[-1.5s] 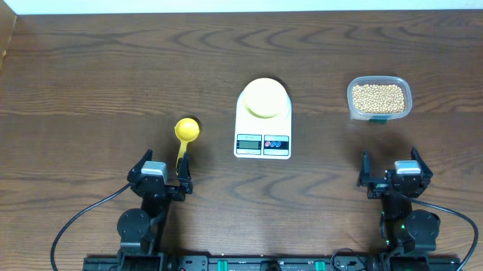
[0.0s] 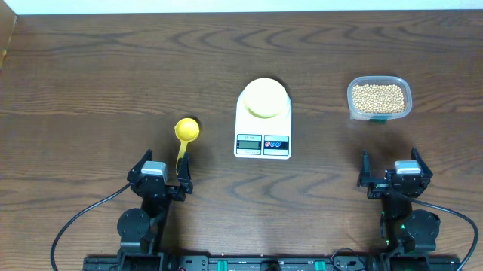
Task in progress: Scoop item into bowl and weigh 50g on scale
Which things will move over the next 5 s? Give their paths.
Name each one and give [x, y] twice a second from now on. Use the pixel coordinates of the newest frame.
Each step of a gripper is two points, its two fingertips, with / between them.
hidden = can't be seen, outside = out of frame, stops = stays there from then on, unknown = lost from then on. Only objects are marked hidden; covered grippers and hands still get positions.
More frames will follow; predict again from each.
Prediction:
robot's left gripper: [153, 150]/[186, 154] [153, 150]/[186, 154] [153, 150]/[186, 154] [153, 150]/[186, 154] [153, 150]/[186, 154] [153, 150]/[186, 154] [152, 150]/[186, 154] [143, 147]/[177, 148] [123, 139]/[162, 138] [119, 118]/[158, 116] [118, 105]/[157, 104]

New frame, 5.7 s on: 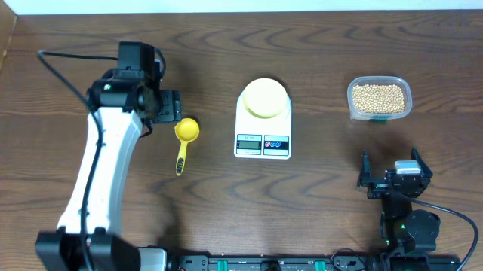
yellow measuring scoop: [186, 139] [186, 139] [186, 138] [186, 135] [186, 131] [187, 129] [190, 127] [193, 122] [193, 121] [193, 121] [192, 108]
robot's left gripper: [140, 109]/[173, 108] [152, 121]/[182, 122] [159, 131]/[187, 132] [160, 129]/[188, 130] [162, 115]/[189, 117] [162, 115]/[189, 117] [166, 115]/[186, 116] [174, 116]/[178, 116] [175, 116]/[176, 116] [175, 116]/[176, 116] [166, 94]/[168, 94]

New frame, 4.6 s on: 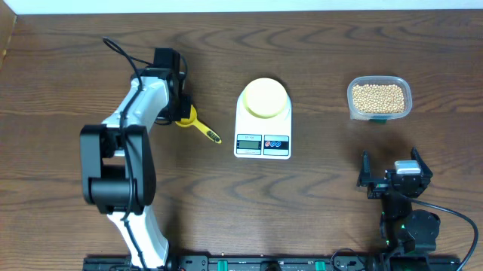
yellow measuring scoop: [193, 121] [192, 104] [191, 87] [191, 86] [190, 82] [189, 73] [187, 64] [190, 54] [194, 42] [198, 30] [230, 31]
robot's left gripper: [174, 113]/[175, 113] [166, 92]/[167, 92] [164, 79]/[166, 79] [164, 79]/[166, 79] [164, 78]/[165, 78] [161, 64]/[162, 64] [161, 62]/[162, 62] [160, 45]/[161, 44] [164, 37]/[165, 36] [178, 35]/[179, 34] [208, 33]/[209, 32]
robot's right gripper: [365, 151]/[410, 150] [365, 151]/[410, 150] [365, 151]/[410, 150] [368, 148]/[413, 147] [374, 144]/[422, 145] [389, 137]/[441, 141] [389, 93]/[443, 93] [355, 38]/[395, 26] [335, 17]/[357, 2] [309, 32]/[320, 13] [295, 45]/[302, 23]

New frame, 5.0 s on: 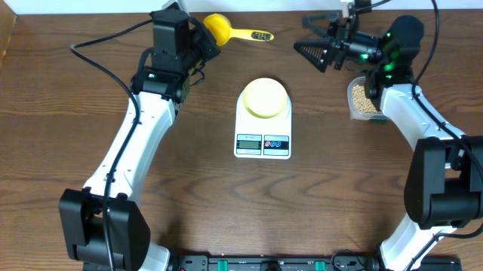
yellow measuring scoop: [230, 31] [255, 32] [266, 31] [268, 31] [268, 30] [266, 28] stops
robot's left gripper: [208, 33]/[209, 32] [234, 31]/[235, 31] [244, 28]/[246, 28] [244, 28]/[246, 28] [245, 28]/[246, 28] [240, 27]/[242, 26] [241, 27]/[242, 26] [242, 28]/[243, 27] [242, 28]/[244, 27] stops
robot's right gripper: [295, 45]/[302, 23] [286, 53]/[290, 31] [286, 54]/[290, 31] [277, 46]/[279, 37] [275, 41]/[277, 37] [277, 36]/[278, 34] [279, 32]/[281, 28] [280, 29]/[281, 26] stops

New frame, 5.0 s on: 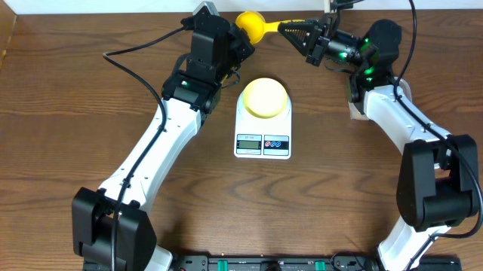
yellow measuring scoop: [264, 26] [265, 26] [280, 25] [315, 15] [339, 8] [344, 8] [343, 10] [339, 15] [335, 19] [333, 25] [332, 30]
robot's left gripper: [242, 32]/[244, 31] [230, 41]/[253, 23] [230, 41]/[253, 23] [229, 46]/[253, 27] [226, 48]/[254, 36] [210, 43]/[243, 39] [206, 54]/[238, 51] [213, 79]/[244, 86] [243, 102]/[273, 115] [244, 121]/[274, 131] [239, 122]/[268, 132]
robot's right gripper: [281, 27]/[281, 26] [281, 26]/[281, 26] [292, 27]/[292, 27] [328, 15]/[328, 15] [348, 10]/[348, 10] [351, 9]/[351, 9] [348, 13]/[348, 13] [346, 14]/[346, 14] [340, 21]/[340, 21] [339, 25]/[339, 25] [338, 31]/[338, 31]

